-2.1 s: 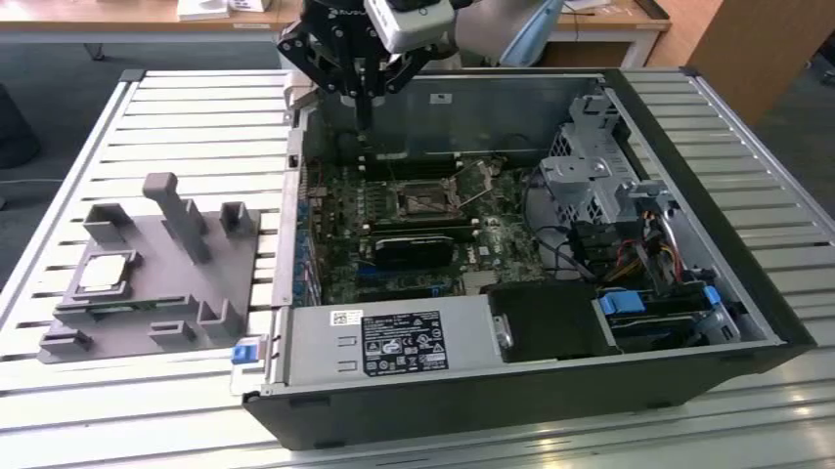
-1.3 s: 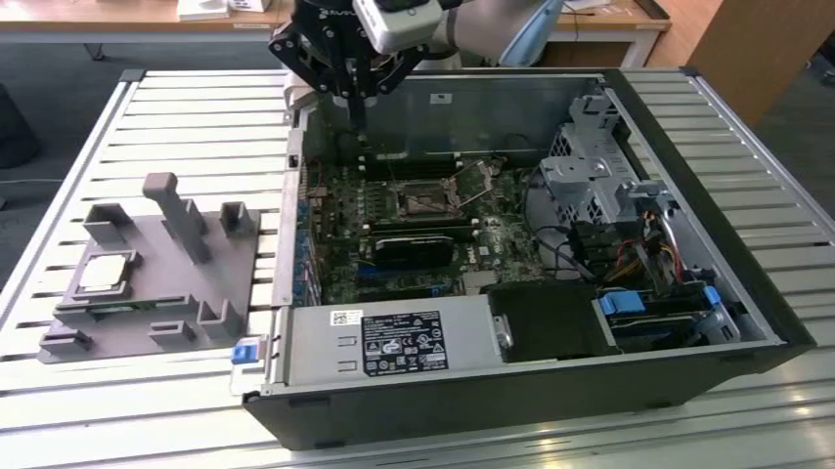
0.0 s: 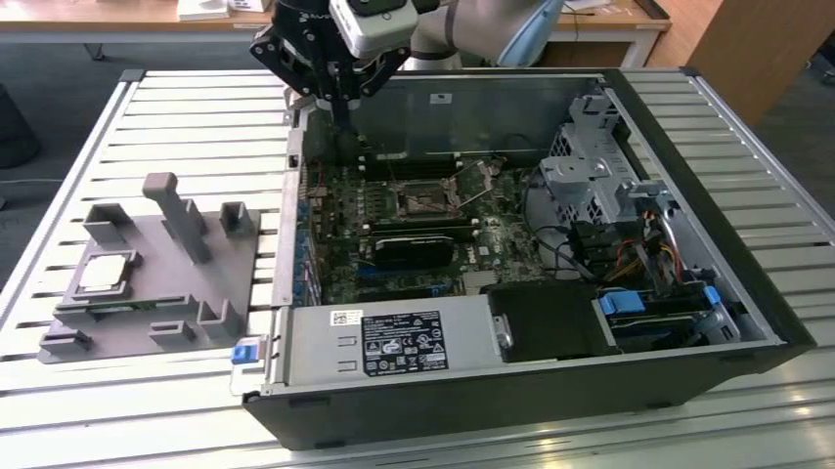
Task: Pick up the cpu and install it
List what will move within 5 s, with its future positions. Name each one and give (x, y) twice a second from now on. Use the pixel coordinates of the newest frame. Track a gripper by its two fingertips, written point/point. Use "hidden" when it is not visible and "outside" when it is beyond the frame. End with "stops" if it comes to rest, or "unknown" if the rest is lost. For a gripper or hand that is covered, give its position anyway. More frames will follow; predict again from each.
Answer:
gripper: (347, 142)/(346, 142) (342, 143)/(342, 143) (340, 144)/(340, 144) (338, 144)/(337, 144) (335, 145)/(334, 145) (332, 145)/(332, 145) (329, 146)/(328, 146) (325, 146)/(324, 146) (322, 146)/(321, 146) stops

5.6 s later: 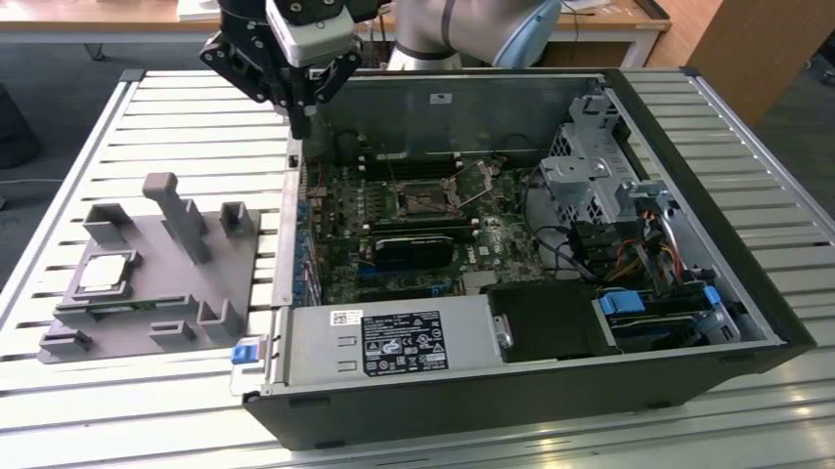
gripper: (307, 148)/(306, 148) (299, 150)/(298, 150) (293, 151)/(292, 151) (285, 152)/(285, 152) (279, 153)/(279, 153) (273, 154)/(272, 154) (266, 155)/(266, 155) (260, 156)/(259, 156) (254, 157)/(253, 157) (247, 158)/(246, 158) (241, 159)/(240, 159)

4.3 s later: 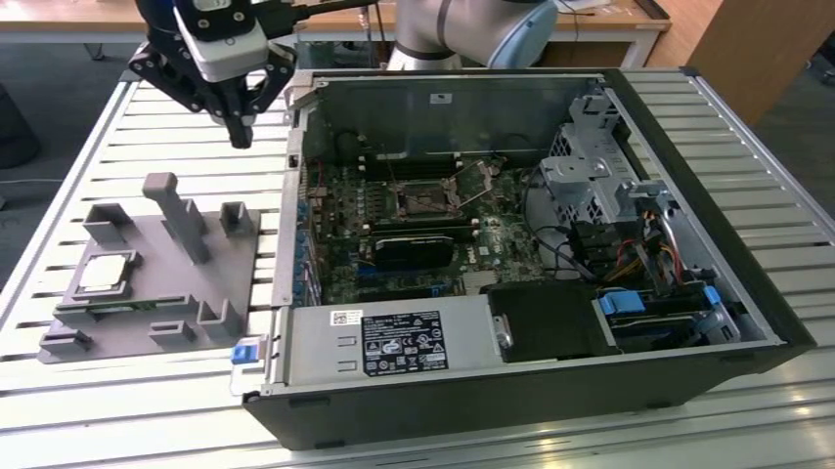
gripper: (250, 158)/(249, 158) (243, 159)/(243, 159) (237, 159)/(236, 159) (231, 160)/(230, 160) (224, 161)/(224, 161) (218, 162)/(218, 162) (212, 163)/(212, 163) (206, 164)/(205, 164) (196, 165)/(196, 165) (187, 166)/(186, 166) (178, 167)/(178, 167)

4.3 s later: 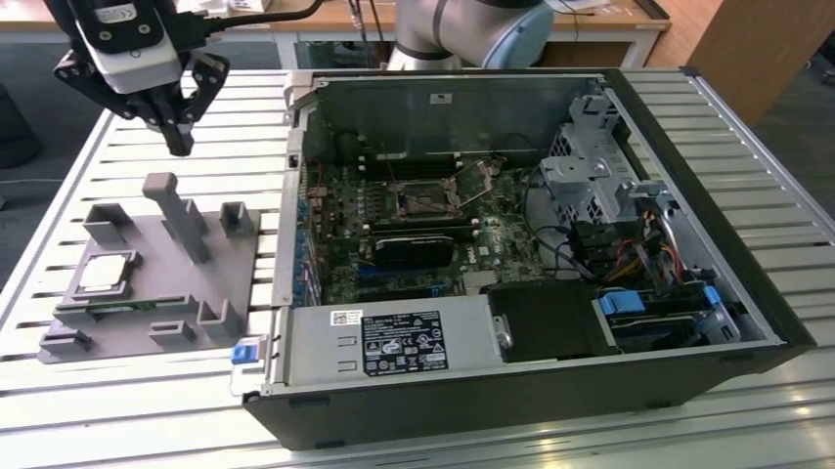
gripper: (190, 166)/(190, 166) (182, 167)/(181, 167) (173, 168)/(172, 168) (164, 169)/(163, 169) (155, 170)/(155, 170) (143, 172)/(143, 172) (131, 176)/(130, 176) (120, 178)/(119, 178) (114, 179)/(113, 179) (107, 180)/(107, 180) (102, 181)/(101, 181)

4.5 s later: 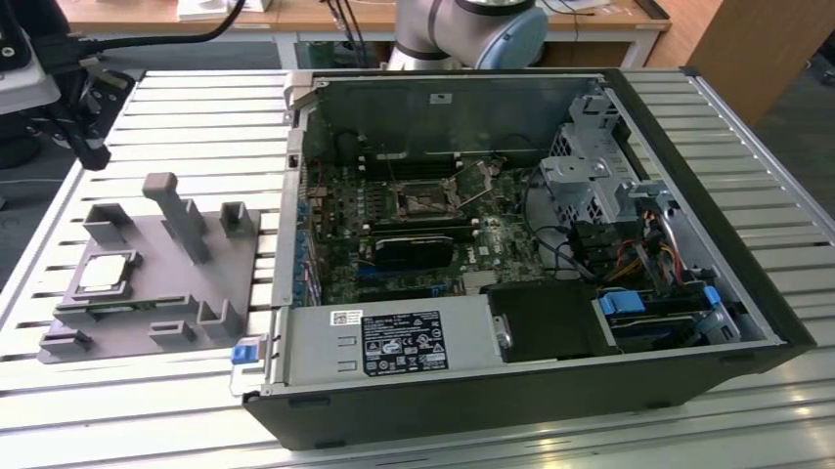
gripper: (107, 180)/(107, 180) (102, 181)/(101, 181) (95, 182)/(94, 182) (80, 185)/(79, 185) (65, 190)/(65, 190) (50, 192)/(50, 192) (38, 193)/(38, 193) (30, 194)/(29, 194) (27, 196)/(26, 196) (28, 198)/(28, 198) (34, 200)/(33, 200)

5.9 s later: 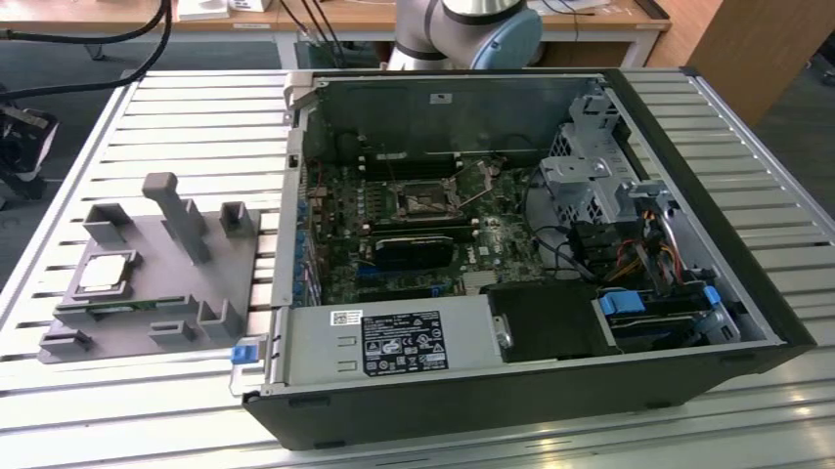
gripper: (43, 211)/(43, 211) (50, 216)/(42, 217) (66, 221)/(35, 222) (80, 224)/(29, 226) (86, 228)/(30, 230) (88, 230)/(31, 232) (89, 232)/(33, 234) (91, 234)/(36, 236) (93, 236)/(38, 238) (96, 239)/(41, 241) (98, 241)/(44, 243)

